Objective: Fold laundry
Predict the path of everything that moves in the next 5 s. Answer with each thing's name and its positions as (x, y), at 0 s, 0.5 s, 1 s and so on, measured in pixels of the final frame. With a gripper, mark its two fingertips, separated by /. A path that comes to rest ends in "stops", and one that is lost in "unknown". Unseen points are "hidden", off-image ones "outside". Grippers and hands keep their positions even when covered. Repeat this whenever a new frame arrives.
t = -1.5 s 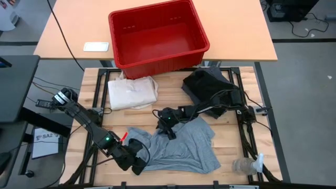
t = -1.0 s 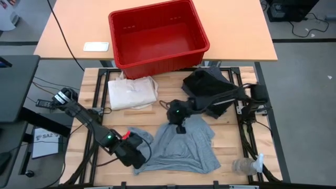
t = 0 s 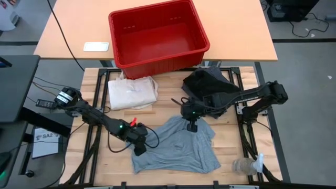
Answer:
gray-blue t-shirt: (176, 147) (176, 133) (177, 120) (176, 107) (172, 99) (170, 83) (171, 80) (178, 97) (181, 125) (178, 157) (176, 163)
robot's left gripper: (142, 139)/(144, 143) (142, 138)/(142, 138) (139, 110)/(139, 110) (141, 96)/(141, 96) (135, 84)/(135, 84) (122, 52)/(122, 52) (113, 42)/(113, 42) (118, 73)/(118, 73) (120, 147)/(120, 148) outside outside
robot's right gripper: (183, 118)/(183, 118) (193, 115)/(193, 114) (202, 99)/(202, 98) (206, 89)/(206, 89) (210, 75)/(210, 75) (218, 49)/(218, 49) (228, 49)/(228, 49) (238, 56)/(238, 56) (248, 116)/(248, 116) outside (204, 188)/(204, 188)

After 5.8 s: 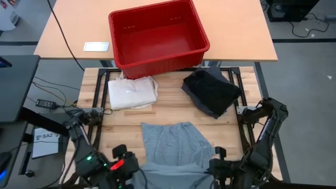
gray-blue t-shirt: (176, 162) (176, 152) (171, 117) (169, 92) (170, 94) (169, 119) (167, 135) (165, 135) (166, 129) (167, 124) (167, 124)
robot's left gripper: (136, 170)/(136, 171) (145, 140)/(145, 140) (138, 91)/(138, 91) (123, 53)/(123, 54) (123, 58)/(123, 59) (123, 131)/(123, 131) (125, 166)/(125, 166) (130, 141)/(130, 141) (133, 103)/(134, 103) (125, 106)/(129, 114) (138, 130)/(139, 138)
robot's right gripper: (206, 173)/(206, 173) (203, 147)/(203, 147) (206, 103)/(206, 103) (215, 64)/(215, 64) (219, 66)/(219, 66) (216, 128)/(216, 128) (208, 172)/(208, 172) (202, 144)/(202, 143) (195, 105)/(195, 105) (199, 102)/(202, 97) (191, 123)/(191, 116)

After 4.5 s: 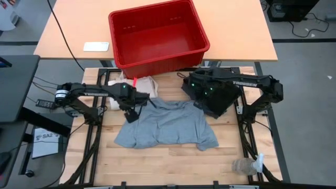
gray-blue t-shirt: (167, 124) (167, 124) (167, 124) (167, 124) (167, 124) (167, 124) (170, 127) (173, 129) (176, 131) (172, 121) (171, 109)
robot's left gripper: (125, 106)/(129, 114) (138, 130)/(139, 138) (142, 139)/(142, 148) (141, 139)/(141, 147) (143, 141)/(142, 147) (143, 144)/(143, 146) (131, 140)/(131, 140) (127, 134)/(127, 134) (132, 129)/(132, 130) (119, 116)/(118, 118) (122, 109)/(122, 110)
robot's right gripper: (199, 102)/(202, 97) (191, 123)/(191, 116) (186, 143)/(185, 136) (184, 147)/(184, 140) (184, 145)/(185, 138) (188, 145)/(188, 139) (197, 141)/(198, 140) (210, 129)/(210, 129) (218, 118)/(218, 118) (226, 105)/(226, 105) (219, 94)/(219, 94)

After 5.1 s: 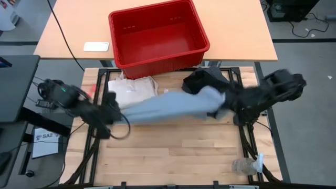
gray-blue t-shirt: (171, 106) (170, 134) (169, 141) (169, 143) (169, 145) (169, 145) (169, 144) (169, 139) (169, 132) stops
robot's left gripper: (122, 117)/(122, 118) (122, 148)/(122, 149) (123, 158)/(122, 162) (131, 154)/(131, 155) (143, 175)/(141, 184) (146, 172)/(145, 177) (136, 175)/(136, 175) (132, 145)/(132, 145) (134, 124)/(134, 124) (132, 116)/(134, 121) (140, 123)/(146, 128)
robot's right gripper: (219, 106)/(219, 106) (210, 149)/(210, 149) (214, 164)/(214, 164) (207, 154)/(207, 154) (205, 153)/(205, 153) (207, 155)/(207, 155) (210, 157)/(210, 157) (206, 137)/(206, 137) (204, 117)/(204, 117) (207, 116)/(209, 113) (188, 124)/(190, 118)

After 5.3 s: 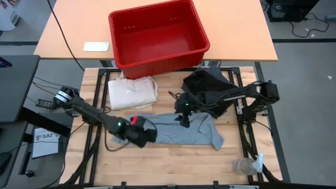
gray-blue t-shirt: (169, 130) (171, 129) (173, 128) (173, 135) (174, 142) (174, 143) (174, 143) (174, 143) (174, 142) (176, 141) (172, 128)
robot's left gripper: (147, 131)/(154, 133) (140, 147)/(147, 149) (136, 152)/(143, 154) (137, 151)/(144, 153) (139, 154)/(146, 155) (154, 148)/(161, 148) (161, 148)/(168, 146) (161, 141)/(167, 139) (162, 138)/(164, 138) (169, 135)/(169, 135) (169, 128)/(169, 128)
robot's right gripper: (175, 120)/(175, 113) (183, 117)/(184, 111) (196, 119)/(197, 113) (200, 142)/(201, 138) (178, 164)/(177, 160) (176, 130)/(177, 124) (179, 123)/(180, 117) (177, 125)/(178, 120) (171, 129)/(172, 126) (174, 126)/(174, 126) (175, 113)/(175, 113)

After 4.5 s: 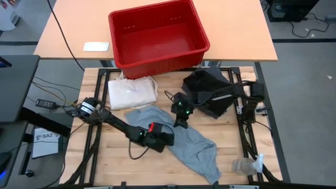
gray-blue t-shirt: (176, 141) (172, 128) (170, 123) (171, 128) (176, 139) (177, 139) (178, 134) (178, 133) (178, 133) (180, 134) (185, 134)
robot's left gripper: (169, 135)/(169, 135) (169, 128)/(169, 128) (161, 102)/(161, 102) (163, 119)/(163, 119) (169, 154)/(169, 155) (161, 135)/(162, 136) (151, 138)/(157, 140) (161, 135)/(169, 136) (161, 135)/(171, 134) (164, 137)/(174, 136) (169, 136)/(178, 135)
robot's right gripper: (174, 126)/(174, 126) (175, 113)/(175, 113) (175, 90)/(175, 89) (186, 111)/(186, 111) (194, 143)/(194, 142) (184, 125)/(184, 124) (182, 119)/(184, 113) (191, 122)/(194, 115) (190, 125)/(193, 119) (190, 124)/(194, 119) (196, 128)/(202, 122)

